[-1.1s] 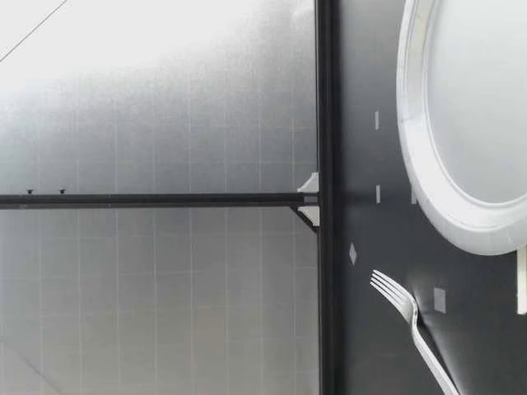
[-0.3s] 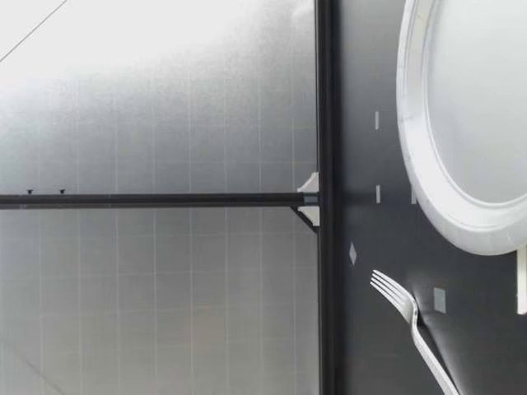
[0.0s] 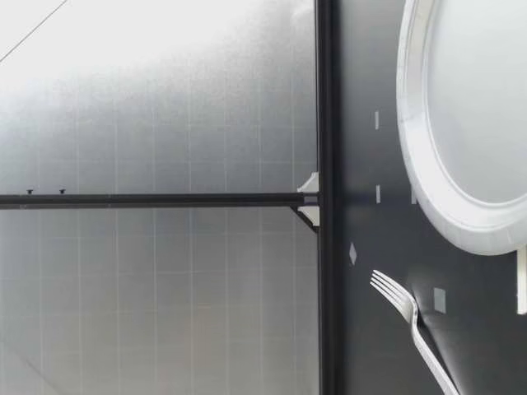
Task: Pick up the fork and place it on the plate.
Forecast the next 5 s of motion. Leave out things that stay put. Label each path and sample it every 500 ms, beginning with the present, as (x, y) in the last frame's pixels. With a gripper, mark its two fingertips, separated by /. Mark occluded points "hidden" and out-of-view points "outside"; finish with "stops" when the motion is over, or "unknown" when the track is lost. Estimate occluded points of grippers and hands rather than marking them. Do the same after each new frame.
white plastic fork: (416, 329) (416, 329) (416, 329) (416, 329) (410, 327) (267, 274) (49, 185) (22, 149) (22, 131) (16, 122) (11, 115)
left gripper: outside (368, 346)/(359, 355) (407, 330)/(392, 342) (417, 331)/(405, 340) (417, 334)/(409, 338) (262, 280)/(263, 282) (27, 186)/(34, 187) (0, 162)/(0, 163) (0, 142)/(0, 144) (0, 139)/(3, 139) (0, 141)/(10, 138)
right gripper: outside outside outside outside outside outside outside (94, 100)/(116, 113) (102, 130)/(126, 138) (106, 144)/(127, 150) (97, 138)/(112, 142)

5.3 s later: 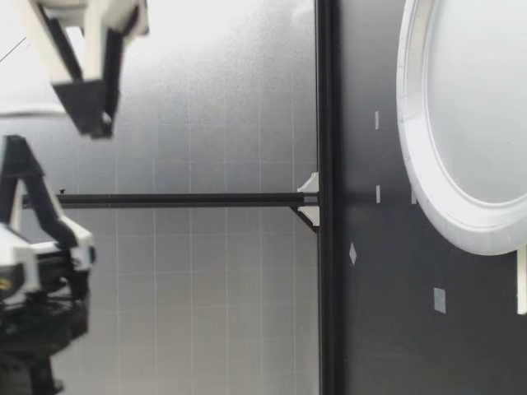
white plastic fork: (8, 110) (130, 31) hidden (399, 7) (451, 4) (478, 5) (481, 9) stops
left gripper: (0, 142)/(14, 137) (0, 272)/(18, 262) (35, 262)/(76, 252) (44, 265)/(81, 254) (42, 266)/(79, 255) (45, 267)/(81, 257) (53, 272)/(89, 262) (28, 294)/(67, 281) (68, 328)/(99, 309) (104, 325)/(129, 309) outside
right gripper: (91, 133)/(102, 137) outside outside outside outside outside outside outside (99, 0)/(117, 12) outside outside

